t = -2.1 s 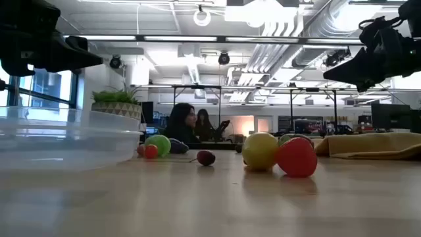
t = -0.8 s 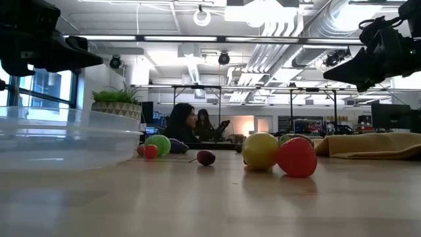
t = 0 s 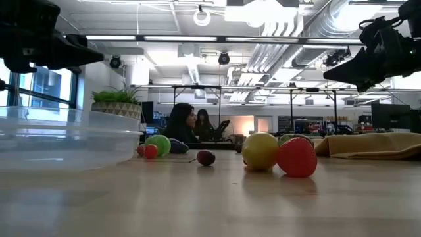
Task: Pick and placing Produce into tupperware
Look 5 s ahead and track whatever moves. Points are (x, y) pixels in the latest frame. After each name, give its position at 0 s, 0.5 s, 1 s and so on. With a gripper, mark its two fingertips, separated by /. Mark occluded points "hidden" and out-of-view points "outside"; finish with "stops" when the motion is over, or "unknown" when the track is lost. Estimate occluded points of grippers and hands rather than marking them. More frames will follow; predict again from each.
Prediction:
clear plastic container: (51, 139) (51, 139) (51, 139) (51, 139) (51, 139) (51, 139) (56, 139) (80, 139) (119, 140) (136, 140) (136, 140)
robot's left gripper: (102, 57)/(102, 57) (103, 10)/(103, 10) outside outside outside (65, 51)/(65, 51) (92, 123)/(92, 123) (132, 140)/(132, 140) (188, 129)/(188, 129) (172, 130)/(172, 130) (119, 135)/(119, 135)
robot's right gripper: (323, 77)/(323, 77) (323, 77)/(323, 77) (321, 47)/(321, 47) outside outside/(321, 1) (313, 32)/(313, 35) (312, 38)/(312, 40) stops

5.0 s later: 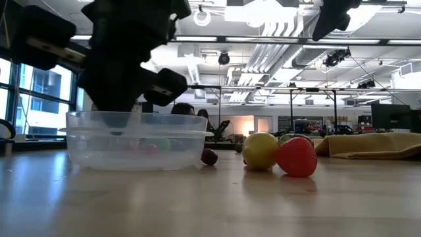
clear plastic container: (136, 140) (126, 140) (122, 140) stops
robot's left gripper: (119, 135)/(119, 135) (87, 148)/(87, 148) (101, 146)/(101, 146) (163, 58)/(163, 58) outside (104, 28)/(104, 28) (101, 43)/(98, 42) stops
robot's right gripper: (314, 38)/(314, 41) (318, 34)/(317, 37) (323, 32)/(323, 35) (322, 34)/(321, 37) (316, 37)/(316, 40) (309, 43)/(309, 45) (300, 70)/(301, 73) (294, 99)/(297, 103) (290, 118)/(296, 121) (284, 118)/(292, 122) (289, 135)/(297, 139)

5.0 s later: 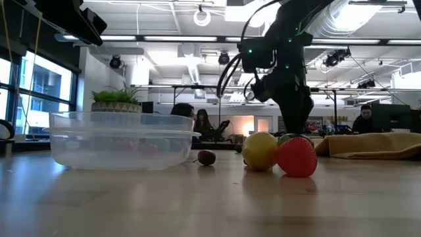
clear plastic container: (122, 140) (122, 140) (122, 140) (122, 140) (122, 140) (122, 140) (122, 140) (122, 140) (122, 140) (125, 140) (140, 141)
brown kiwi: (296, 145) (296, 145) (296, 145) (297, 145) (298, 145) (293, 131) (278, 94) (237, 37) (195, 43) (163, 88) (182, 119)
robot's right gripper: (289, 135)/(297, 139) (290, 146)/(297, 149) (288, 149)/(297, 152) (288, 154)/(297, 155) (288, 157)/(296, 159) (293, 157)/(299, 159) (275, 112)/(282, 119) (227, 6)/(229, 26) (176, 27)/(178, 47) (146, 95)/(149, 108) (177, 131)/(177, 138)

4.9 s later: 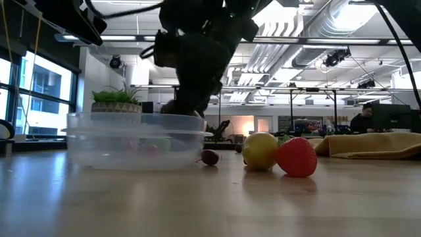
clear plastic container: (136, 141) (149, 141) stops
dark red cherry with stem: (210, 157) (222, 157) stops
brown kiwi: (179, 118) (187, 126) (182, 138) stops
robot's right gripper: (170, 128)/(172, 135) (179, 132)/(180, 139) (174, 129)/(176, 137) (198, 57)/(199, 71) (242, 62)/(242, 74) (257, 126)/(254, 132) (262, 144)/(255, 145) (260, 151)/(253, 151) (262, 157)/(255, 157) (259, 157)/(254, 156) (258, 156)/(255, 156)

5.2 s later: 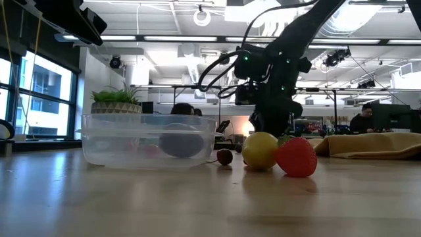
red watermelon wedge: hidden (233, 107) (210, 103) (187, 100) (179, 111) (180, 119) (180, 132) (181, 150) stops
robot's right gripper: (258, 156)/(255, 156) (233, 109)/(231, 112) (183, 28)/(182, 39) (180, 94)/(177, 102) (183, 123)/(179, 128) (183, 124)/(179, 128) (180, 134)/(175, 139) (175, 89)/(172, 99) (214, 50)/(223, 58) (232, 96)/(242, 100) (230, 135)/(242, 138)

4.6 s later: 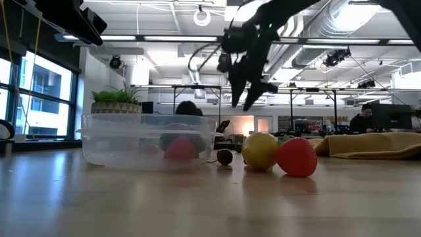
small dark berry: (239, 148) (239, 148) (239, 148) (239, 148) (239, 148) (239, 148) (239, 148) (239, 148) (237, 136) (224, 74) (204, 33)
robot's right gripper: (233, 108)/(243, 112) (230, 138)/(242, 141) (234, 143)/(246, 145) (232, 149)/(244, 152) (232, 150)/(243, 152) (234, 150)/(243, 152) (233, 154)/(242, 156) (235, 155)/(241, 156) (233, 143)/(238, 144) (219, 69)/(221, 74) (203, 28)/(202, 33)

